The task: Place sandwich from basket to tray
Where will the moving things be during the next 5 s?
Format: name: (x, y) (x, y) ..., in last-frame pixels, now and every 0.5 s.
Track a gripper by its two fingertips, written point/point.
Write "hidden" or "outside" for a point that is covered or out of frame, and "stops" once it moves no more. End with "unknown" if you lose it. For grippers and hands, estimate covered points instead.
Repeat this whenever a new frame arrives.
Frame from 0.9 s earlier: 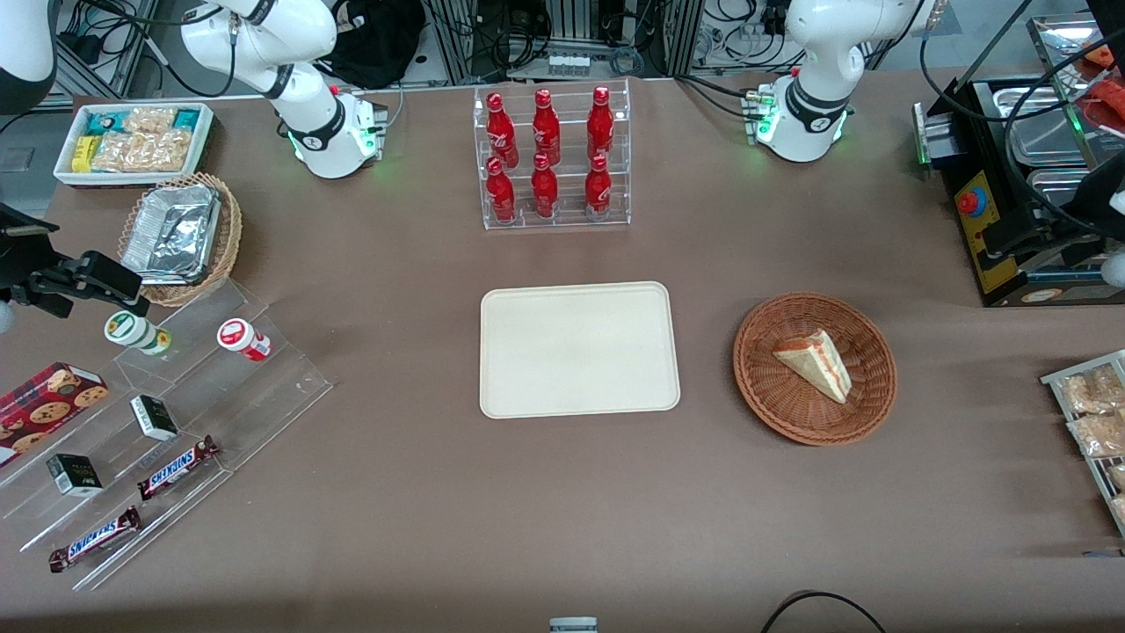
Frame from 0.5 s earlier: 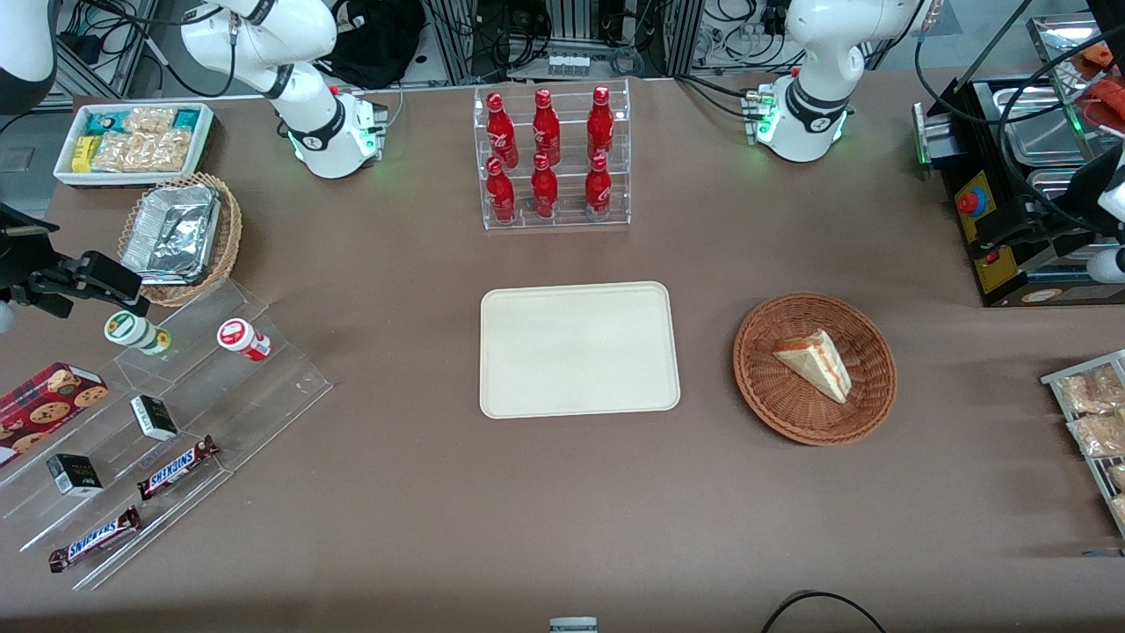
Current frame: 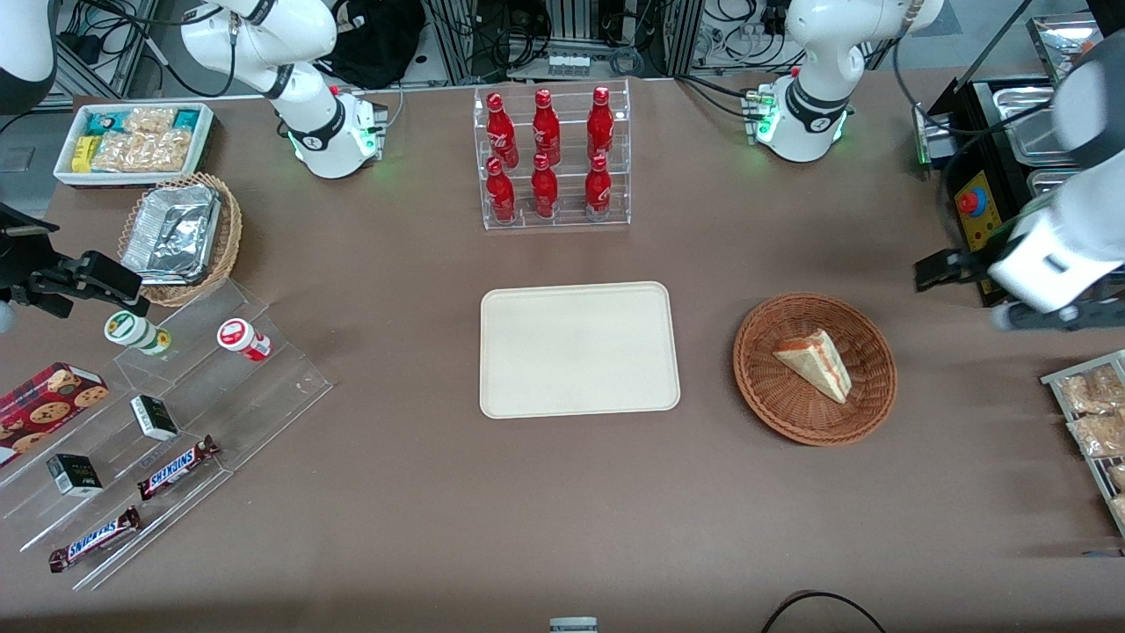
triangular sandwich: (816, 364) (816, 364) (816, 364) (816, 364) (816, 364) (816, 364) (782, 358) (743, 351) (703, 344) (628, 348) (582, 336)
gripper: (921, 285)/(988, 282) (867, 313)/(920, 297) (828, 338)/(867, 308) (809, 359)/(841, 327) (802, 359)/(833, 327) (805, 361)/(823, 341) (824, 364)/(831, 358) (831, 347)/(838, 342) (696, 312)/(703, 310) (620, 321)/(628, 320) (579, 312)/(586, 312)

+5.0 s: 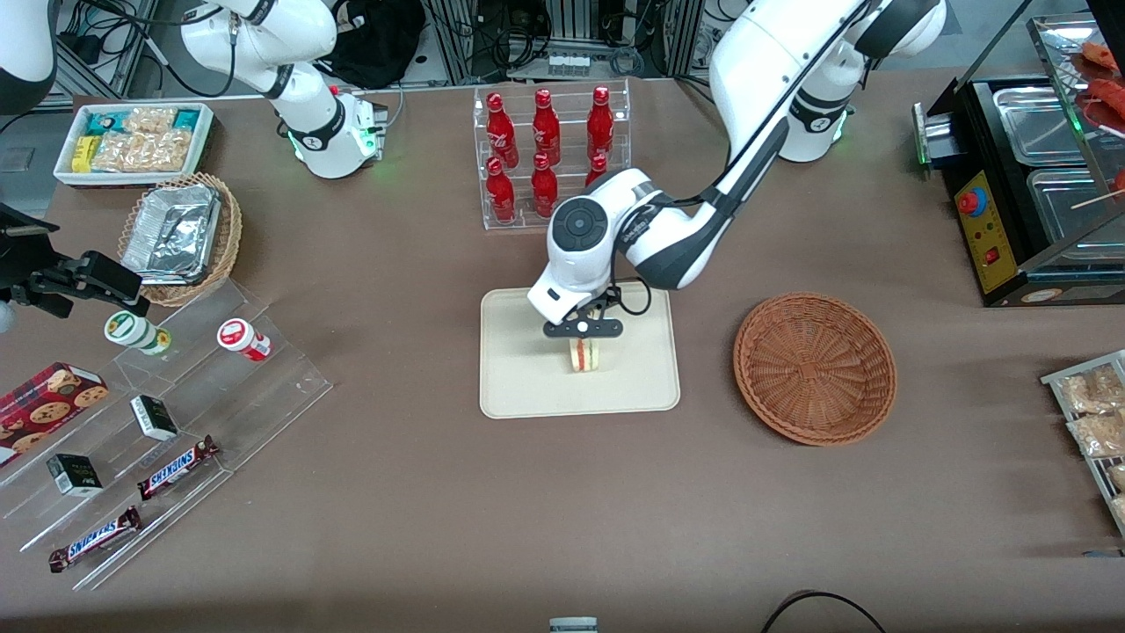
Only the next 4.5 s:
gripper: (579, 312)/(586, 312) (575, 312)/(586, 312) (554, 315)/(598, 315) (591, 309)/(644, 296) (702, 293)/(757, 266) (823, 262)/(886, 238) (899, 229)/(972, 218) (947, 212)/(1023, 208) (965, 217)/(1042, 213) (967, 239)/(1043, 235)

